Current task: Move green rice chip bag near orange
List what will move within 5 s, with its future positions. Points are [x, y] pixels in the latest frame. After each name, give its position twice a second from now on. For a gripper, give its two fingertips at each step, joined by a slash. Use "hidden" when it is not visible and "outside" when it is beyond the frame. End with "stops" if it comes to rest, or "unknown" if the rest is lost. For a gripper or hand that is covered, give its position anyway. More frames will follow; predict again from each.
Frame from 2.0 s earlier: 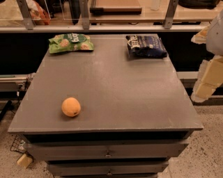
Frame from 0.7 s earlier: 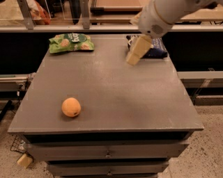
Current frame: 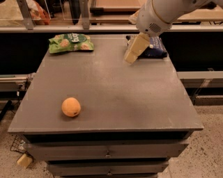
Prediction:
robot gripper: [127, 63]/[130, 20] [107, 59]/[113, 25] [81, 55]/[87, 35] [70, 52]/[77, 36] [64, 50]/[71, 37] [65, 48]/[70, 38] [66, 46]/[69, 39] [69, 47]/[71, 41] stops

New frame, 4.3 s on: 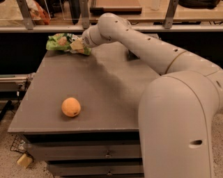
green rice chip bag: [69, 44] [69, 44] [69, 44] [69, 44] [69, 44] [72, 42] [75, 41] stops
robot gripper: [70, 47]/[72, 42] [70, 47]/[72, 42] [70, 47]/[72, 41] [69, 48]/[72, 41] [66, 50]/[71, 40] [65, 52]/[71, 40] [64, 53]/[72, 39] [63, 47]/[70, 35] [66, 44]/[71, 35] [70, 43]/[74, 36] [74, 41]/[76, 36]

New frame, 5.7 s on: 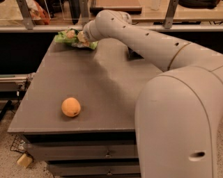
green rice chip bag: [76, 39] [78, 35] [79, 31] [90, 37] [98, 49] [95, 60] [90, 69] [95, 72] [97, 74] [99, 76] [100, 76]
robot gripper: [77, 38]/[78, 34] [77, 31]/[78, 28] [78, 26]/[79, 23] [91, 32]/[92, 29] [101, 44]/[102, 40] [96, 56]/[97, 52] [90, 64]/[92, 60] [97, 68]/[99, 64] [100, 71]/[101, 66] [103, 73]/[104, 68] [97, 75]/[101, 69]

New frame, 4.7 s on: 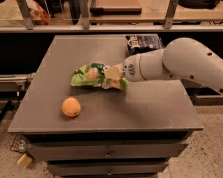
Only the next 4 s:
robot gripper: [103, 74]/[105, 69] [94, 76]/[98, 69] [98, 72]/[102, 66] [109, 66]/[112, 61] [120, 59]/[122, 56] [126, 67]/[128, 63] [129, 71]/[132, 67] [127, 66]/[129, 62] [118, 48]/[118, 43]

